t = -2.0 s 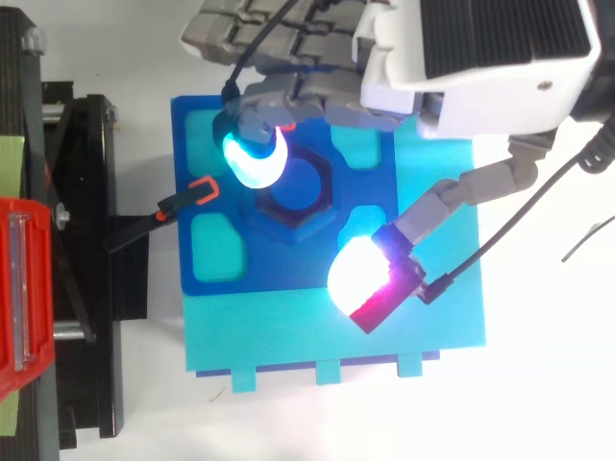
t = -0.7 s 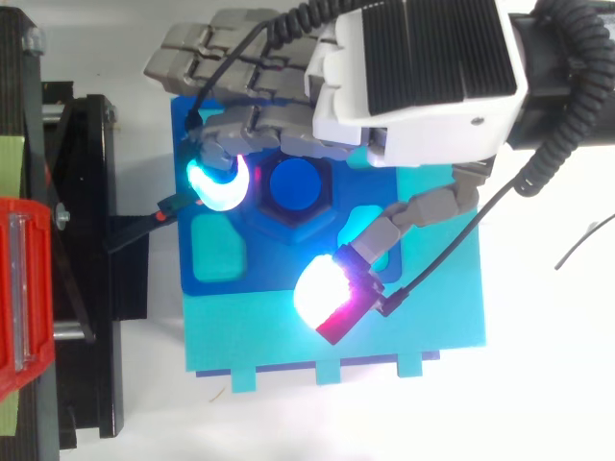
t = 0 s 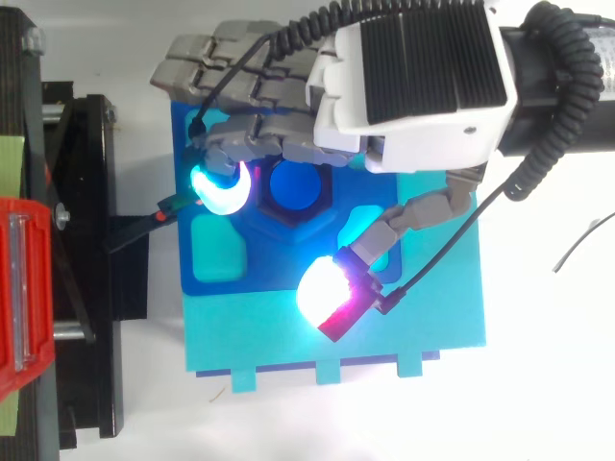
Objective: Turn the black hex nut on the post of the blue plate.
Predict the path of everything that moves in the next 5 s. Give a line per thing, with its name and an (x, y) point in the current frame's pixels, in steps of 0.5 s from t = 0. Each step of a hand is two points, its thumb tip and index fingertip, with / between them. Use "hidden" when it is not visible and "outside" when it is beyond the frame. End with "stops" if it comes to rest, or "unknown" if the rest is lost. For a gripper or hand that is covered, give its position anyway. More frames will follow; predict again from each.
five-fingered robot hand: (313, 308)/(224, 203) (314, 297)/(225, 193) (321, 276)/(232, 174) (327, 275)/(233, 176) (333, 275)/(235, 177) (350, 269)/(245, 169) (368, 263)/(256, 161) (387, 257)/(274, 151) (415, 260)/(304, 146) (444, 263)/(353, 160) (452, 271)/(360, 160)

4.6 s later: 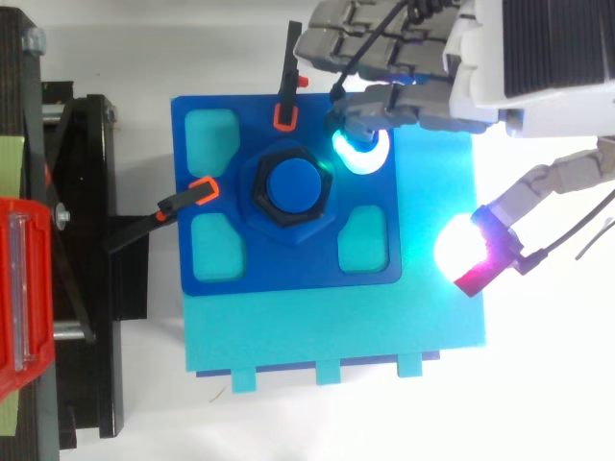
five-fingered robot hand: (450, 264)/(363, 164) (453, 273)/(359, 159) (440, 284)/(341, 160) (362, 309)/(268, 190) (307, 324)/(216, 210) (303, 319)/(215, 208) (304, 313)/(219, 204) (308, 306)/(225, 199) (306, 303)/(224, 198) (310, 297)/(229, 196) (318, 287)/(232, 194)

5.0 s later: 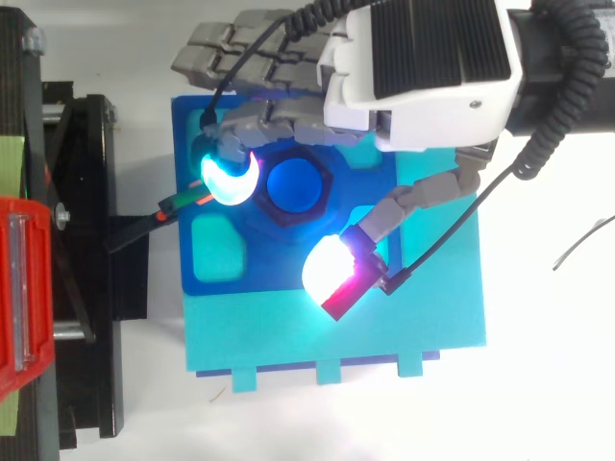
five-fingered robot hand: (318, 287)/(232, 194) (321, 276)/(234, 184) (324, 265)/(237, 174) (326, 256)/(244, 161) (315, 222)/(255, 153) (352, 241)/(267, 149) (376, 246)/(277, 145) (390, 244)/(283, 145) (394, 243)/(283, 145) (400, 247)/(288, 145) (370, 253)/(265, 144)

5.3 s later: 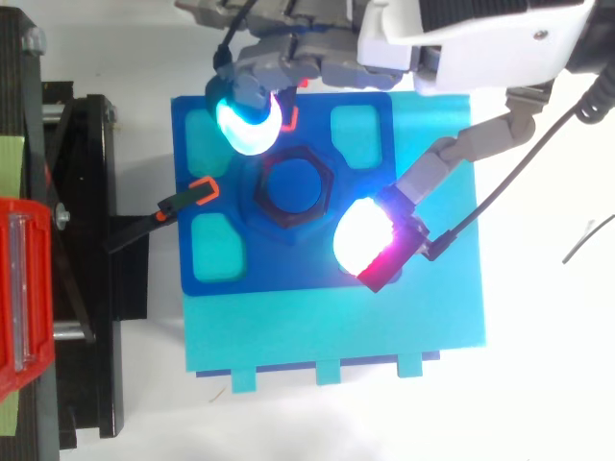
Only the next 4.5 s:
five-fingered robot hand: (352, 257)/(251, 143) (344, 263)/(240, 148) (328, 283)/(230, 172) (318, 301)/(225, 192) (319, 300)/(231, 193) (322, 292)/(235, 188) (327, 280)/(239, 180) (332, 268)/(242, 172) (342, 257)/(250, 162) (353, 249)/(259, 153)

